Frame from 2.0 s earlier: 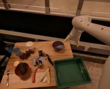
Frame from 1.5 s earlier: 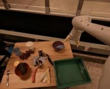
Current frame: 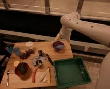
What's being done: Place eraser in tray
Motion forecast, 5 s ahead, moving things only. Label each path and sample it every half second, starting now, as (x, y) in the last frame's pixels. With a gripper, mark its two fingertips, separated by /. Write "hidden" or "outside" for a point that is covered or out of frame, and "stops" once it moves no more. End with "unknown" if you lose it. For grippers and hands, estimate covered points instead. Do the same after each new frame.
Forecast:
robot's right gripper: (57, 41)/(70, 43) (42, 45)/(55, 43) (42, 45)/(55, 43) (35, 51)/(48, 48) (23, 57)/(36, 53) (20, 59)/(34, 54) (17, 61)/(31, 55) (15, 65)/(28, 58) (14, 68)/(27, 61) (14, 68)/(27, 62) (13, 69)/(26, 63)

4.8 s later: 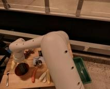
black rectangular eraser: (22, 69) (22, 70) (22, 71) (22, 72) (24, 68) (30, 63) (41, 62) (47, 62) (53, 62) (60, 62) (68, 64)
red-brown bowl: (22, 70) (21, 71) (21, 73) (21, 74) (21, 74) (24, 73) stops
robot's right gripper: (13, 69)/(26, 63) (12, 69)/(25, 63) (15, 68)/(23, 65) (19, 66)/(19, 66) (19, 63)/(20, 62) (28, 57)/(29, 56) (41, 55)/(42, 55) (47, 56)/(48, 56) (49, 55)/(50, 55) (62, 55)/(63, 55) (70, 58)/(71, 58)

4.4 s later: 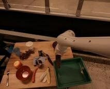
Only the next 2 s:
black rectangular eraser: (58, 61) (66, 64) (68, 67) (68, 70) (69, 72)
robot's right gripper: (59, 54)/(60, 55) (69, 57)/(69, 57) (70, 61)/(76, 65) (70, 61)/(78, 69) (69, 62)/(77, 70)

